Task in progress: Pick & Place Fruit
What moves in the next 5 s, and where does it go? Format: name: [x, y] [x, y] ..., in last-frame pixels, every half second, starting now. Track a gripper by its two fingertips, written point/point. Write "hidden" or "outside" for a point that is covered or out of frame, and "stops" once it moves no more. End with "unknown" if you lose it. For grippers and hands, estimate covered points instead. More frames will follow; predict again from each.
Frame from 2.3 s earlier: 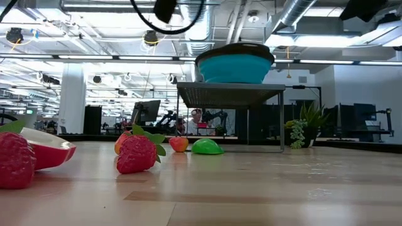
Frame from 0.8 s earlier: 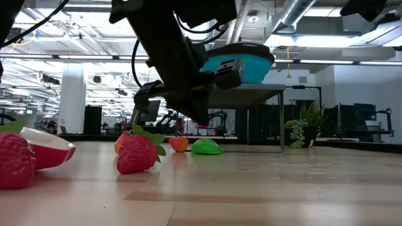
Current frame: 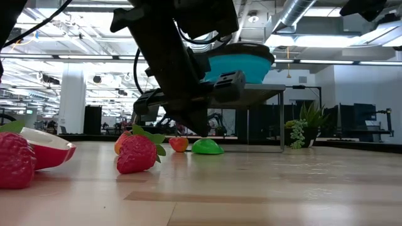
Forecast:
green toy pear half: [207, 147] [209, 148] [202, 153] stops
robot's left gripper: [205, 135]/[205, 135] [205, 140]/[205, 140] [200, 132]/[200, 132] [211, 69]/[211, 69] [202, 20]/[202, 20] [200, 12]/[200, 12] [190, 37]/[189, 10] [202, 64]/[198, 34] [212, 140]/[219, 135] [213, 151]/[225, 151] [198, 157]/[206, 161]

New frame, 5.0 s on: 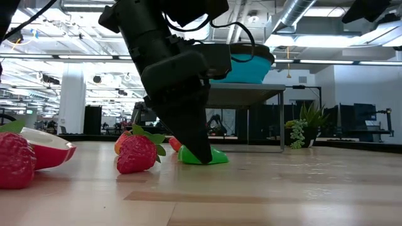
green toy pear half: [202, 153] [203, 152] [205, 151] [206, 152] [208, 151] [210, 151] [211, 151] [220, 97] hidden [222, 21] hidden
robot's left gripper: [198, 157]/[206, 161] [192, 164]/[198, 168] [192, 171]/[199, 173] [194, 170]/[202, 172] [198, 167]/[206, 170] [200, 166]/[211, 167] [202, 163]/[214, 163] [215, 108]/[227, 96] [221, 8]/outside [219, 21]/[230, 6] [221, 44]/[233, 31]
robot's right gripper: [345, 21]/[345, 21] [345, 21]/[345, 21] [345, 21]/[345, 21] [345, 21]/[345, 21] [343, 17]/[343, 17] [342, 14]/[342, 14] stops

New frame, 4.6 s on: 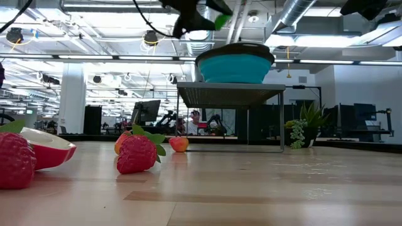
robot's left gripper: [221, 28]/[231, 15] [220, 45]/[232, 31] [223, 11]/outside outside outside [138, 41]/[139, 38] [134, 52]/[138, 48] [113, 72]/[130, 59] [100, 112]/[125, 98] [110, 140]/[131, 125] [126, 154]/[132, 151]
robot's right gripper: [344, 13]/[344, 13] [344, 13]/[344, 13] [344, 13]/[344, 13] [347, 11]/[347, 11] [358, 13]/[358, 13] stops

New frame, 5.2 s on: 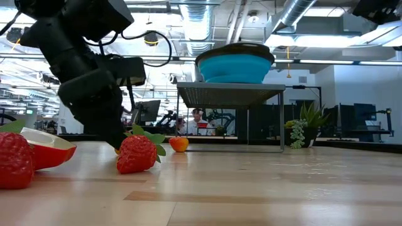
red-orange toy peach: [125, 143] [126, 143] [139, 134] [162, 91] [183, 26] [188, 16] [201, 29] [210, 40] hidden hidden hidden
robot's left gripper: [129, 153]/[130, 154] [131, 152]/[132, 153] [131, 152]/[131, 152] [171, 103]/[174, 96] [187, 19]/[192, 9] [194, 26]/[199, 18] [215, 36]/[220, 30] [212, 41]/[219, 34] [213, 40]/[221, 31] [223, 24]/[228, 15] outside
robot's right gripper: [357, 14]/[357, 14] [357, 14]/[357, 14] [357, 14]/[357, 14] [357, 13]/[357, 13] [356, 12]/[356, 12] [337, 10]/[337, 10] [327, 19]/[327, 19] [330, 26]/[330, 26] stops

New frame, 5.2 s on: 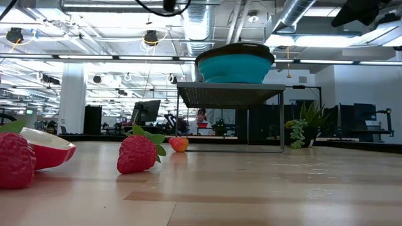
robot's left gripper: outside outside outside outside [199, 37]/[199, 37] [171, 68]/[171, 68] [153, 127]/[154, 127] [158, 132]/[160, 132] [154, 133]/[178, 133] [152, 139]/[191, 129] [150, 150]/[184, 144]

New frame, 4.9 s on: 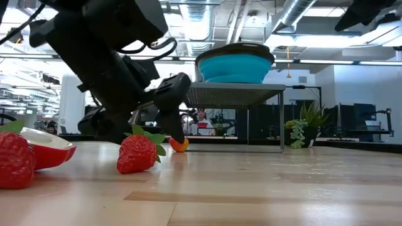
red-yellow toy peach half: [179, 144] [179, 144] [179, 144] [179, 144] [177, 144] [175, 144] [173, 144] [173, 145] [174, 134] [179, 80] [184, 26]
robot's left gripper: [147, 151]/[183, 142] [152, 150]/[182, 145] [157, 151]/[185, 148] [159, 151]/[187, 147] [163, 150]/[187, 145] [168, 151]/[186, 146] [172, 153]/[184, 150] [172, 154]/[183, 151] [176, 149]/[187, 143] [188, 106]/[197, 94] [192, 41]/[199, 23]

